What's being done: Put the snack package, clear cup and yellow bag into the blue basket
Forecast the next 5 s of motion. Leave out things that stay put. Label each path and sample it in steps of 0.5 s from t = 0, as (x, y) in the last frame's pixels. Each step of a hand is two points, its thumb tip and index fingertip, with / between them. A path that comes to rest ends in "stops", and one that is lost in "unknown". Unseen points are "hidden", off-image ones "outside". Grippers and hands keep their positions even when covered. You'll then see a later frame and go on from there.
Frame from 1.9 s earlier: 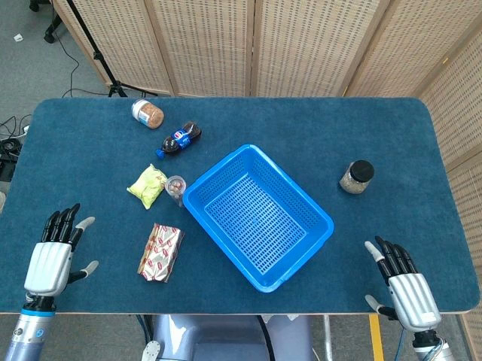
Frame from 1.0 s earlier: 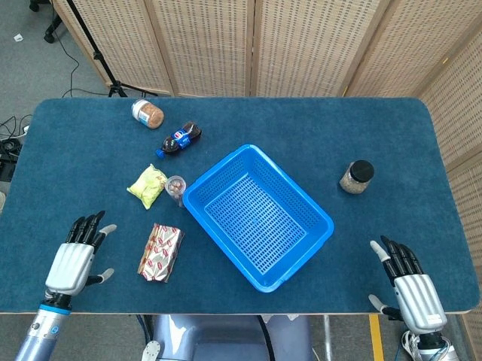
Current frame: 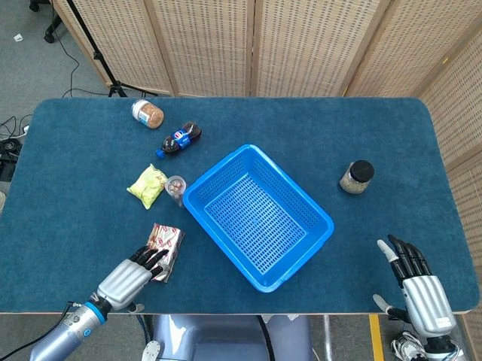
silver and red snack package: (160, 253) (159, 251) (149, 241) (149, 241) (149, 241) (143, 238) stops
left robot hand: (143, 307)/(167, 266) (137, 308)/(165, 271) (113, 297)/(140, 259) (117, 300)/(143, 263) (114, 300)/(144, 265) (97, 295)/(130, 258) (89, 276)/(114, 237) (105, 266)/(116, 224) (128, 265)/(130, 223) (139, 264)/(137, 223) (144, 262)/(143, 225)

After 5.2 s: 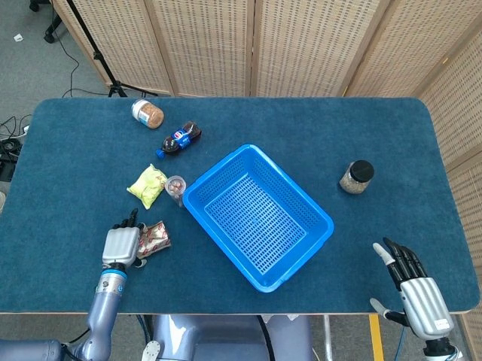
silver and red snack package: (145, 241) (140, 236) (163, 225) (209, 202) (235, 193) stops
left robot hand: (145, 261)/(145, 226) (136, 255)/(140, 222) (153, 242)/(163, 208) (198, 218)/(212, 184) (236, 213)/(252, 174) (211, 205)/(225, 160) (156, 202)/(169, 155) (164, 207)/(179, 164) (176, 207)/(187, 171) (175, 211)/(187, 179) (174, 209)/(187, 181)
right robot hand: (371, 299)/(374, 244) (372, 299)/(376, 244) (373, 299)/(377, 244) (378, 296)/(385, 240) (384, 291)/(393, 236) (384, 292)/(392, 236) (377, 297)/(382, 241) (376, 297)/(381, 241) (379, 295)/(385, 239) stops

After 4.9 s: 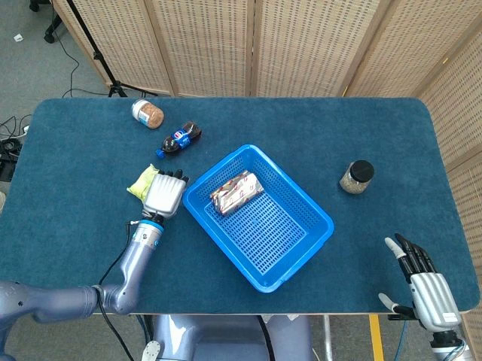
clear snack cup: hidden (172, 186) (180, 169) (218, 186) (240, 214) (243, 220) stops
left robot hand: (174, 211)/(188, 181) (175, 201)/(185, 176) (181, 184)/(188, 153) (217, 201)/(229, 171) (236, 222)/(252, 187) (215, 217)/(233, 174) (155, 205)/(171, 154) (128, 201)/(142, 155) (139, 208)/(153, 168) (144, 208)/(156, 173) (145, 201)/(154, 175)
right robot hand: (380, 294)/(386, 239) (379, 295)/(385, 239) (380, 295)/(387, 239) (383, 294)/(393, 238) (387, 293)/(399, 236) (387, 293)/(398, 236) (382, 295)/(390, 239) stops

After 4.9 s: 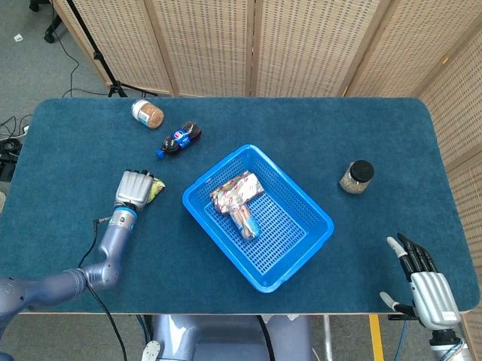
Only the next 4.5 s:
yellow bag: (148, 189) (147, 173) (169, 172) (225, 196) (236, 220) (229, 214) (222, 211) (218, 216) stops
left robot hand: (145, 204)/(154, 179) (144, 189)/(153, 161) (163, 190)/(175, 159) (215, 213)/(230, 183) (230, 233)/(246, 200) (223, 224)/(242, 183) (213, 211)/(231, 165) (206, 199)/(221, 151) (132, 191)/(136, 138) (101, 211)/(105, 159)
right robot hand: (380, 293)/(388, 238) (381, 294)/(389, 239) (382, 295)/(391, 239) (386, 296)/(397, 240) (391, 295)/(404, 238) (389, 296)/(401, 238) (387, 296)/(399, 239) (388, 296)/(399, 239) (382, 297)/(390, 241) (377, 299)/(383, 243)

